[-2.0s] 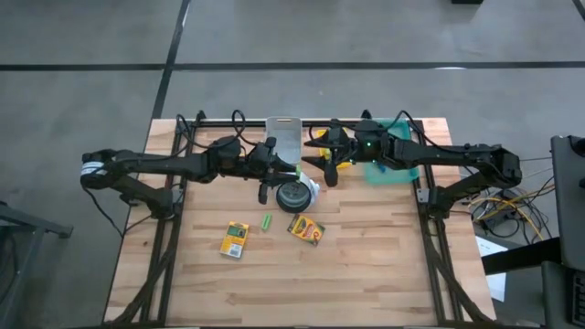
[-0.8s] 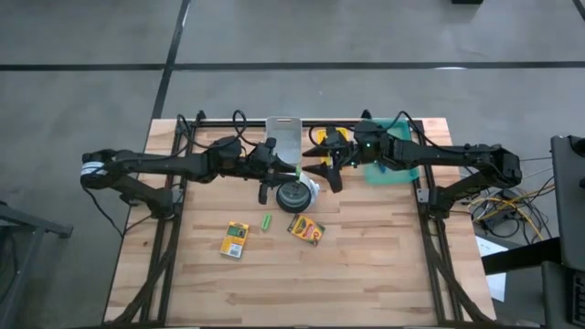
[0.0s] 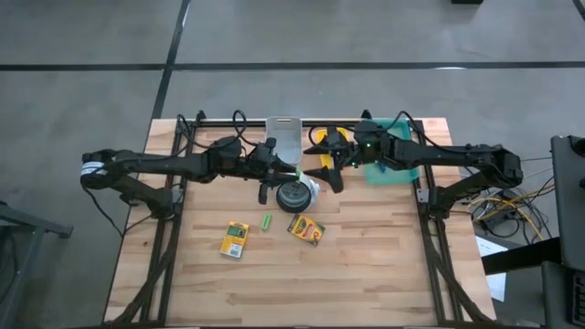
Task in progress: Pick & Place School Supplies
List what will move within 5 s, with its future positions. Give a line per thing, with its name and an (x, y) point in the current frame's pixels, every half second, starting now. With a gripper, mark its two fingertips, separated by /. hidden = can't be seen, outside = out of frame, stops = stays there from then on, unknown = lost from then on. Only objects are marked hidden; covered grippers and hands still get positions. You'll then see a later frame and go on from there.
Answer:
robot's right gripper: (304, 172)/(304, 153) (306, 173)/(306, 152) (305, 172)/(306, 152) (304, 171)/(303, 151) (303, 171)/(303, 153) (303, 173)/(302, 154) (301, 182)/(299, 160) (295, 181)/(294, 158) (295, 177)/(294, 159) (295, 174)/(294, 163) (295, 170)/(295, 166)

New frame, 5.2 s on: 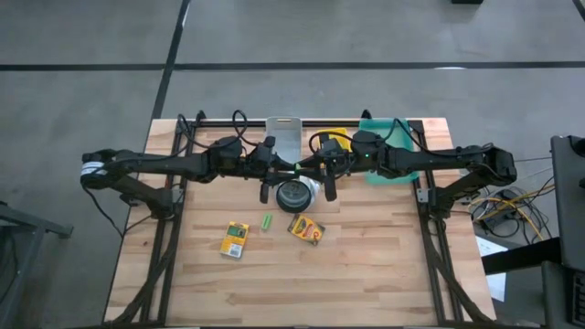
green eraser: (298, 170) (298, 170) (298, 169) (298, 169) (305, 158) (317, 140) (338, 130) (339, 134) (335, 142) stops
robot's right gripper: (295, 170)/(295, 166) (295, 170)/(295, 166) (295, 170)/(295, 165) (295, 170)/(295, 165) (295, 170)/(295, 165) (308, 146)/(310, 142) (335, 121)/(339, 119) (336, 123)/(340, 122) (331, 139)/(335, 138) (331, 141)/(336, 140) (328, 143)/(337, 140)

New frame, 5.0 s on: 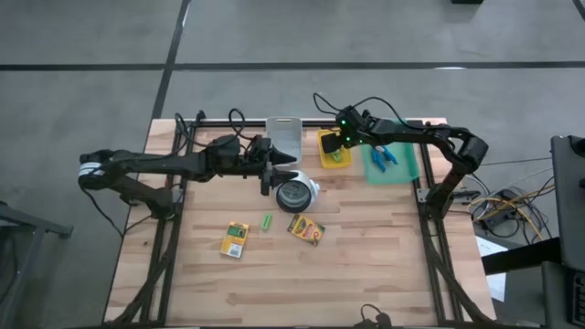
robot's left gripper: (296, 159)/(297, 173) (296, 159)/(297, 173) (296, 159)/(297, 173) (291, 158)/(293, 171) (264, 162)/(273, 173) (253, 181)/(266, 191) (255, 202)/(267, 216) (255, 203)/(267, 217) (252, 204)/(265, 217) (260, 213)/(269, 226) (262, 217)/(270, 225)
robot's right gripper: (328, 143)/(337, 140) (328, 143)/(337, 140) (329, 134)/(336, 132) (338, 120)/(344, 116) stops

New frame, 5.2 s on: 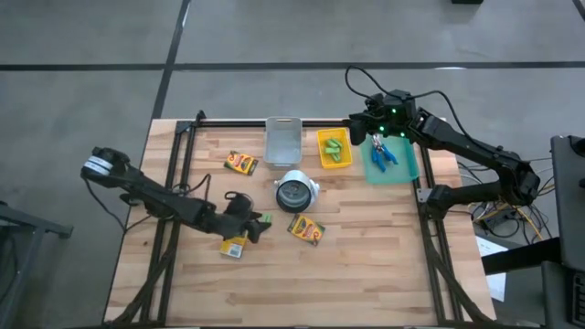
green eraser: (266, 221) (266, 221) (266, 221) (266, 221) (266, 221) (266, 221) (266, 220) (265, 219) (264, 217) (261, 211) (262, 200)
robot's left gripper: (262, 215)/(271, 223) (256, 210)/(267, 220) (262, 220)/(274, 229) (258, 219)/(271, 228) (258, 219)/(271, 227) (260, 221)/(273, 228) (261, 221)/(270, 227) (263, 222)/(267, 225) (264, 221)/(268, 223) (258, 217)/(262, 219) (260, 198)/(262, 201)

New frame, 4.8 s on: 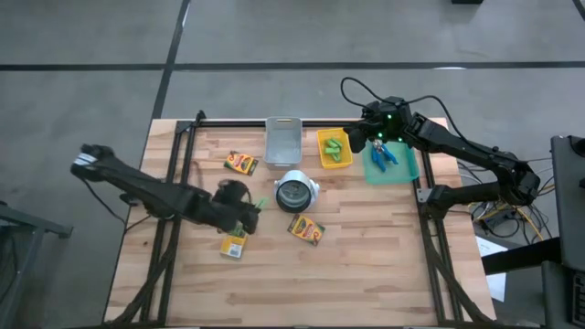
green eraser: (260, 205) (266, 193) (274, 192) (282, 192) (286, 194) (287, 192) (287, 192) (291, 192) (297, 191) (300, 188) (304, 186)
robot's left gripper: (256, 206)/(260, 209) (263, 194)/(263, 198) (270, 194)/(270, 197) (276, 194)/(276, 196) (282, 196)/(282, 198) (283, 193)/(282, 195) (283, 192)/(282, 194) (285, 193)/(284, 195) (291, 190)/(291, 192) (295, 186)/(294, 189) (301, 186)/(301, 188)
robot's right gripper: (343, 130)/(349, 125) (337, 147)/(338, 139) (330, 165)/(327, 155) (324, 167)/(322, 161) (322, 161)/(321, 153) (323, 165)/(321, 150) (318, 181)/(313, 165) (308, 185)/(304, 169) (309, 190)/(304, 174) stops

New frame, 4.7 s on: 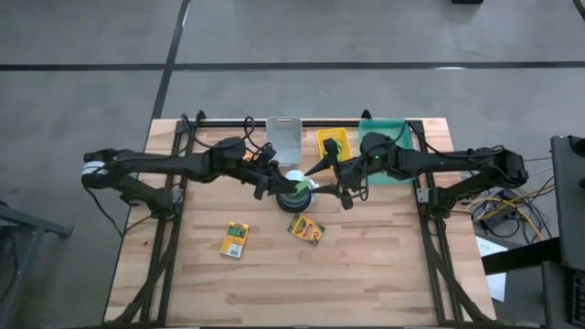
green eraser: (302, 186) (305, 186) (305, 186) (305, 185) (306, 184) (306, 184) (306, 184) (302, 184) (307, 174) (318, 161) (330, 148)
robot's left gripper: (297, 187)/(296, 189) (301, 185)/(300, 187) (301, 185)/(300, 187) (301, 185)/(300, 187) (301, 184)/(300, 187) (302, 181)/(301, 185) (302, 180)/(301, 186) (298, 182)/(297, 188) (283, 186)/(282, 194) (268, 177)/(266, 187) (258, 156)/(259, 170)
robot's right gripper: (309, 191)/(304, 176) (309, 191)/(304, 176) (308, 189)/(305, 178) (307, 185)/(307, 182) (307, 184)/(306, 182) (307, 184)/(306, 182) (307, 184)/(306, 182) (307, 183)/(306, 180) (309, 177)/(308, 174) (323, 162)/(323, 159) (338, 146)/(339, 144)

